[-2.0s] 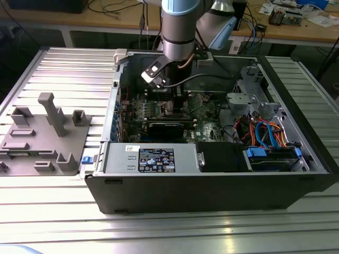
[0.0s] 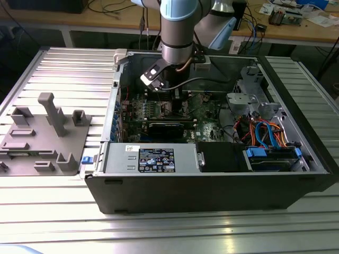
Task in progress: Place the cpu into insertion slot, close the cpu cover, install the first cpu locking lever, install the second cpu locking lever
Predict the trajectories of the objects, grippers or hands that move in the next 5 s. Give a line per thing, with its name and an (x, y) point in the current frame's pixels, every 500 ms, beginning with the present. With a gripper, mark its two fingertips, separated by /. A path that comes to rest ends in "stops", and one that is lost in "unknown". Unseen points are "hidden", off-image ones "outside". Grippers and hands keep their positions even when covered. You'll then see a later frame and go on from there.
gripper: (175, 114)/(174, 104) (174, 114)/(173, 104) (174, 114)/(173, 105) (174, 114)/(173, 105) (174, 115)/(173, 105) (174, 115)/(173, 105) (174, 115)/(173, 105) (174, 114)/(174, 103) (175, 110)/(174, 101) (174, 106)/(174, 104) (174, 105)/(174, 104)

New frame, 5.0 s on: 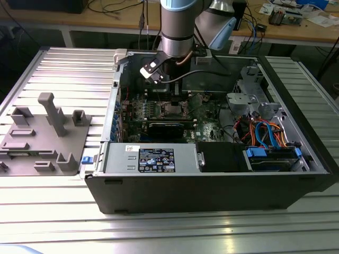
gripper: (174, 105)/(174, 104) (173, 105)/(173, 105) (172, 105)/(172, 105) (172, 105)/(172, 105) (172, 104)/(172, 104) (173, 103)/(173, 103) (173, 103)/(173, 102) (173, 102)/(173, 102) (173, 101)/(173, 101) (173, 99)/(173, 99) (173, 98)/(173, 97)

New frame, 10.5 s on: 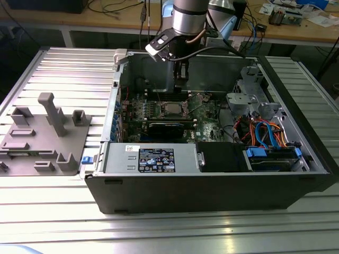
gripper: (177, 92)/(177, 92) (179, 92)/(179, 91) (181, 91)/(181, 91) (183, 91)/(183, 91) (186, 90)/(186, 90) (189, 90)/(189, 90) (193, 90)/(193, 90) (198, 90)/(197, 90) (202, 90)/(202, 89) (205, 91)/(205, 91) (205, 93)/(205, 93)

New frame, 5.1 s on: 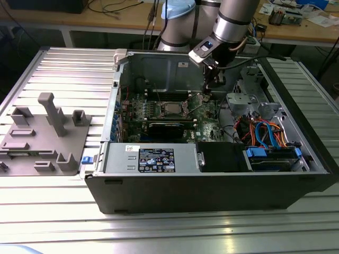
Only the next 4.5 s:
gripper: (205, 93)/(205, 93) (207, 95)/(206, 95) (207, 97)/(207, 97) (207, 98)/(207, 98) (206, 98)/(206, 98) (206, 98)/(206, 98) (205, 98)/(205, 98) (203, 98)/(203, 98) (201, 98)/(201, 98) (199, 98)/(199, 98)

